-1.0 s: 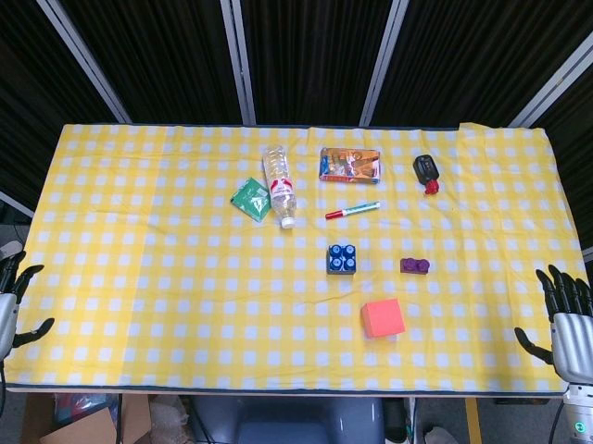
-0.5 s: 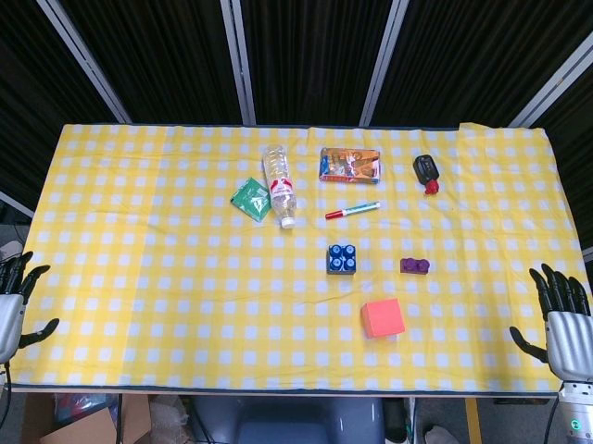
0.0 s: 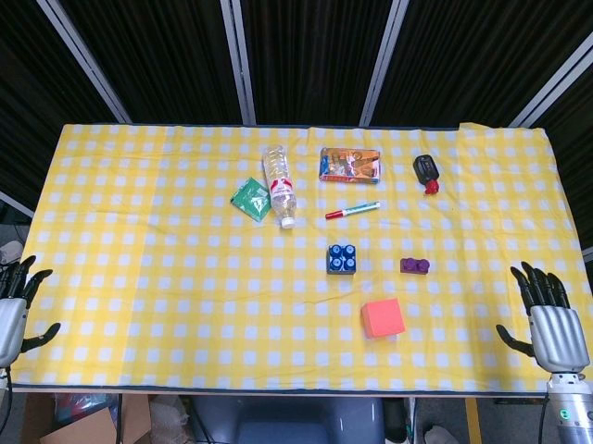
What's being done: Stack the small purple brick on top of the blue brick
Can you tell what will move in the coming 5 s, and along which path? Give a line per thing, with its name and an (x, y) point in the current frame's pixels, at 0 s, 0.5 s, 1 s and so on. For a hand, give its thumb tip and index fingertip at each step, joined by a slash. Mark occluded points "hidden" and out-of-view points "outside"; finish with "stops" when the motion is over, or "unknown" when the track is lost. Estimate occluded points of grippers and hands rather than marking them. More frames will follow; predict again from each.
small purple brick: (414, 265) (414, 265) (414, 265) (414, 265) (414, 265) (414, 266) (414, 268) (414, 268) (412, 264) (396, 259) (364, 260)
left robot hand: (59, 325)/(52, 271) (57, 325)/(48, 271) (53, 323)/(44, 270) (49, 322)/(39, 268) (49, 321)/(39, 268) (47, 320)/(37, 267) (48, 320)/(38, 268) (50, 320)/(39, 268) stops
right robot hand: (498, 326)/(511, 268) (446, 300)/(444, 250) (428, 285)/(424, 246) (419, 277)/(415, 247) (414, 279)/(411, 253) (415, 276)/(413, 254) (414, 276)/(414, 259) (414, 275)/(415, 260) (412, 270)/(414, 256) (397, 266)/(398, 253) (363, 268)/(363, 253)

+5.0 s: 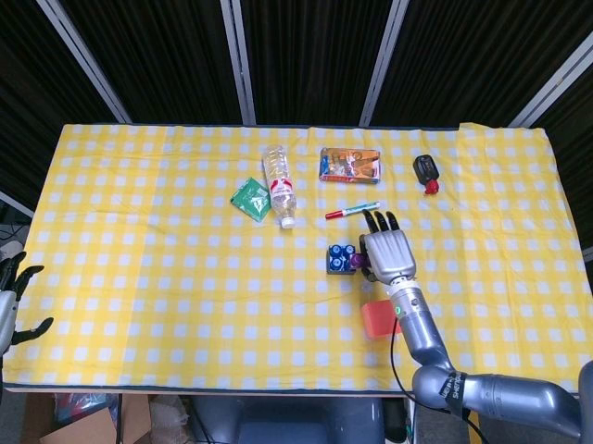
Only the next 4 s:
small purple brick: (364, 260) (340, 265) stops
left robot hand: (52, 318)/(44, 267) (49, 317)/(40, 266) (44, 316)/(32, 265) (44, 315)/(32, 265) (44, 315)/(31, 265) (42, 315)/(30, 265) (43, 315)/(31, 265) stops
right robot hand: (363, 268)/(363, 253) (341, 272)/(339, 257) (342, 270)/(340, 255) (347, 271)/(344, 256) (347, 272)/(344, 257) (347, 273)/(345, 257) (347, 275)/(344, 258) (347, 275)/(335, 233) (357, 269)/(342, 232)

